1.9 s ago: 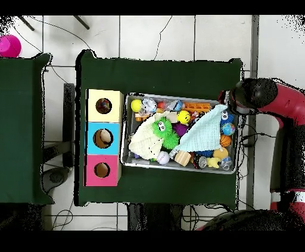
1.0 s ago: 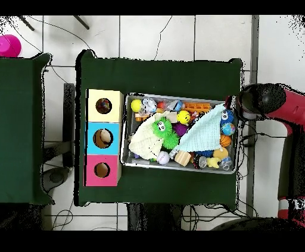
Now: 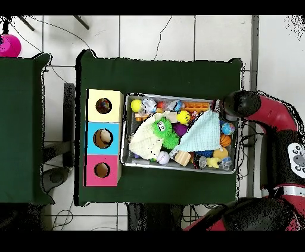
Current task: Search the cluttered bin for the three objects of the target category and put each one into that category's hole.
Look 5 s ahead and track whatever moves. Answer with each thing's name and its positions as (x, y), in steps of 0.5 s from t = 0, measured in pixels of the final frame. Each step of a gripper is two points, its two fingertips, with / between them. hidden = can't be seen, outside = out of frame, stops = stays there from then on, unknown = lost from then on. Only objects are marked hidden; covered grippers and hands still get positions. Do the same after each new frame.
light blue cloth: (203, 135) (203, 135) (203, 135) (201, 134) (187, 128) (174, 121) (164, 119) (156, 117) stops
gripper: (215, 108)/(223, 109) (214, 107)/(222, 108) (215, 107)/(215, 107) (209, 106)/(209, 106) (186, 101)/(186, 101) (163, 96)/(163, 96) (146, 108)/(148, 109) (137, 113)/(148, 117) (147, 116)/(157, 120) (174, 108)/(184, 112) (205, 101)/(214, 105)

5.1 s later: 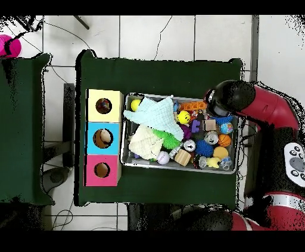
gripper: (211, 101)/(220, 105) (218, 95)/(227, 99) (214, 87)/(223, 92) (211, 81)/(220, 86) (209, 82)/(218, 87) (204, 88)/(213, 91) (201, 93)/(210, 96) (197, 98)/(206, 101) (196, 101)/(205, 104) (196, 103)/(205, 106) (195, 106)/(203, 108)

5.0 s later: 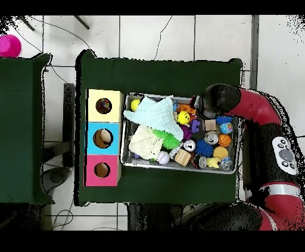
long orange building brick: (190, 109) (189, 110) (189, 110) (191, 109) (193, 109) (193, 109) (196, 108) stops
gripper: (195, 105)/(204, 108) (194, 107)/(203, 109) (194, 108)/(203, 111) (196, 107)/(205, 109) (199, 105)/(208, 108) (199, 106)/(208, 108) (205, 108)/(214, 111) (212, 105)/(222, 108) (210, 103)/(219, 106) (209, 101)/(218, 103) (208, 103)/(217, 105)

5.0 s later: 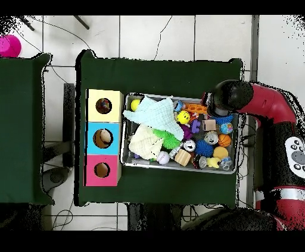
gripper: (207, 103)/(216, 105) (207, 103)/(216, 106) (211, 98)/(220, 101) (214, 96)/(223, 99) (215, 95)/(224, 98) (214, 96)/(224, 99) (211, 101)/(220, 103) (209, 104)/(217, 106) (206, 106)/(215, 108) stops

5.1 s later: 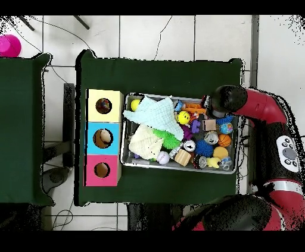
long orange building brick: (195, 108) (195, 108) (195, 108) (195, 109) (195, 110) (192, 110) (187, 113) (163, 119) (144, 125) (145, 134) (152, 137)
gripper: (206, 105)/(214, 108) (206, 105)/(214, 107) (206, 105)/(214, 108) (202, 112)/(211, 114) (202, 113)/(210, 115) (205, 111)/(211, 112) (203, 112)/(209, 114) (192, 118)/(200, 120) (170, 123)/(178, 125) (153, 133)/(163, 135) (159, 129)/(170, 131)

